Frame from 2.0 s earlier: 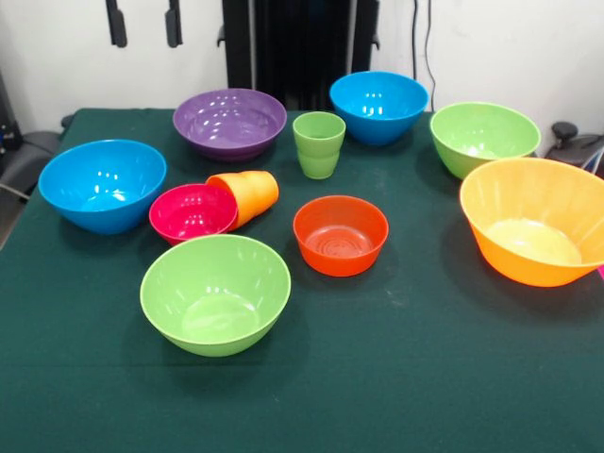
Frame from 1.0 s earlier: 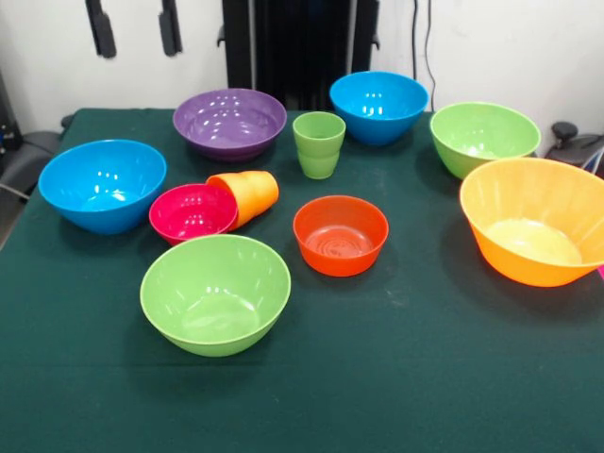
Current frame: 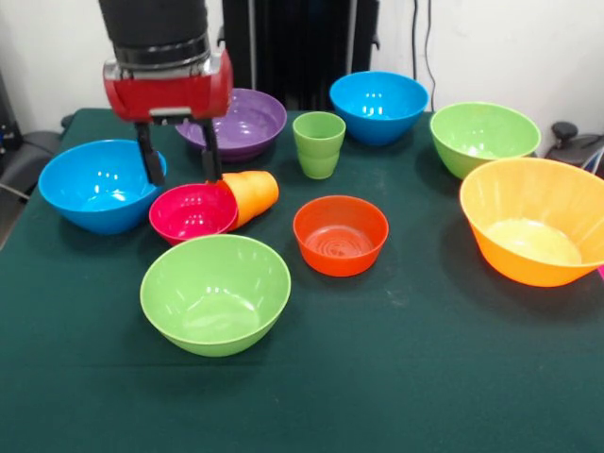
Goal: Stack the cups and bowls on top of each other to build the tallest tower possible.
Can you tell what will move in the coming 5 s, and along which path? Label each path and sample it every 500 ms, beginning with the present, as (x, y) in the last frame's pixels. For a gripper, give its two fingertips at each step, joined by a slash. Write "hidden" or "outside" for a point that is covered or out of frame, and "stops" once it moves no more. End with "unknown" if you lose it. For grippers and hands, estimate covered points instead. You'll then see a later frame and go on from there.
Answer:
gripper: (213, 180)/(171, 182) (195, 201)/(157, 202) (189, 211)/(153, 211) (186, 226)/(149, 225) (193, 227)/(158, 225) (191, 224)/(157, 222) (192, 227)/(159, 225) (119, 207)/(87, 201) (81, 175)/(51, 168) (114, 152)/(85, 148) (159, 148)/(130, 147)

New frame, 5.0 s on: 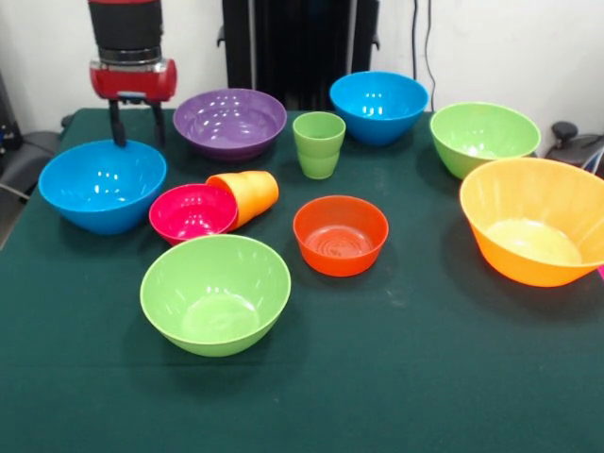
gripper: (159, 148)/(130, 147) (179, 157)/(150, 157) (187, 169)/(157, 171) (188, 172)/(157, 175) (171, 166)/(139, 167) (159, 159)/(125, 159) (164, 160)/(130, 161) (179, 165)/(145, 167) (205, 183)/(170, 188) (214, 204)/(180, 208) (219, 218)/(185, 221)

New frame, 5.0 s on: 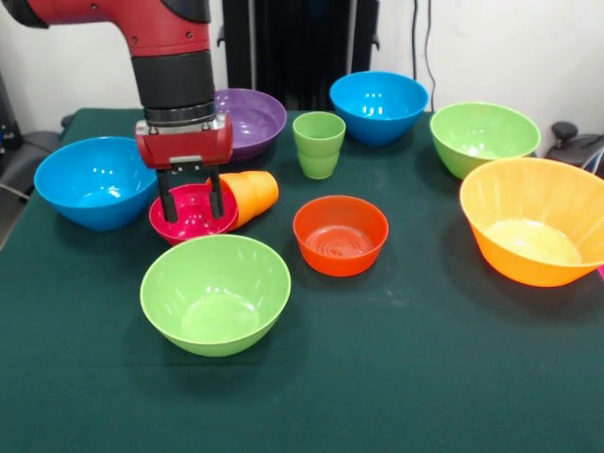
gripper: (215, 217)/(181, 220) (180, 205)/(144, 205) (160, 194)/(124, 193) (175, 202)/(141, 202) (187, 209)/(156, 209) (194, 233)/(163, 233) (188, 242)/(157, 241) (167, 246)/(162, 246) (166, 247)/(162, 247) (166, 247)/(162, 247) (178, 250)/(148, 249)

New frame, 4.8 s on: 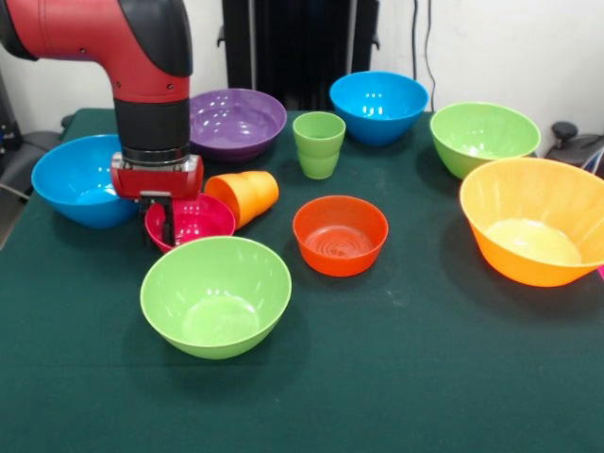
gripper: (166, 247)/(162, 247) (177, 251)/(145, 250) (174, 251)/(143, 250) (160, 195)/(127, 192) (144, 156)/(110, 151) (164, 144)/(132, 139) (185, 127)/(156, 122) (197, 107)/(170, 102) (213, 104)/(187, 97) (245, 107)/(220, 102) (268, 105)/(244, 100)

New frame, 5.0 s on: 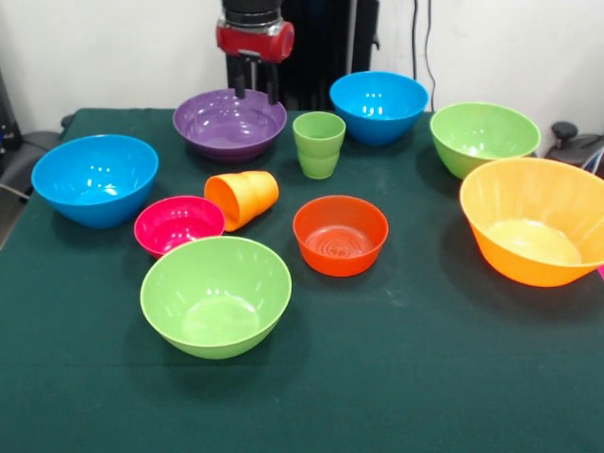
gripper: (272, 103)/(249, 99) (282, 91)/(259, 86) (286, 94)/(262, 89) (288, 95)/(265, 91) (301, 98)/(276, 94) (310, 98)/(284, 95) (304, 104)/(279, 100) (302, 115)/(280, 109) (311, 117)/(291, 111) (332, 108)/(313, 102) (342, 107)/(323, 101)

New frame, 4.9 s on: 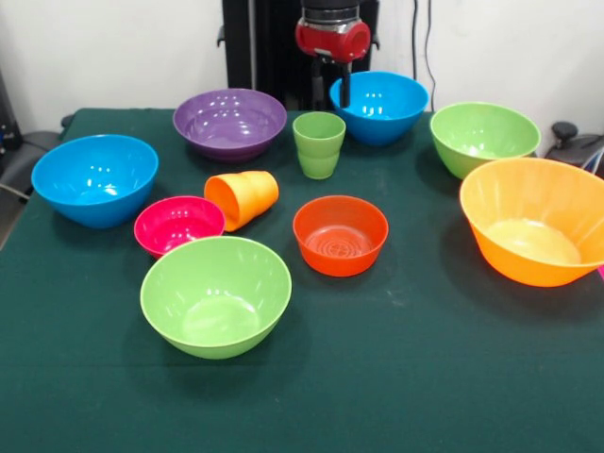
gripper: (342, 107)/(322, 101) (335, 106)/(317, 100) (315, 104)/(298, 96) (317, 104)/(300, 96) (329, 105)/(313, 97) (330, 106)/(314, 98) (329, 106)/(313, 98) (331, 109)/(315, 99) (331, 124)/(316, 115) (330, 125)/(314, 116) (314, 113)/(298, 104)

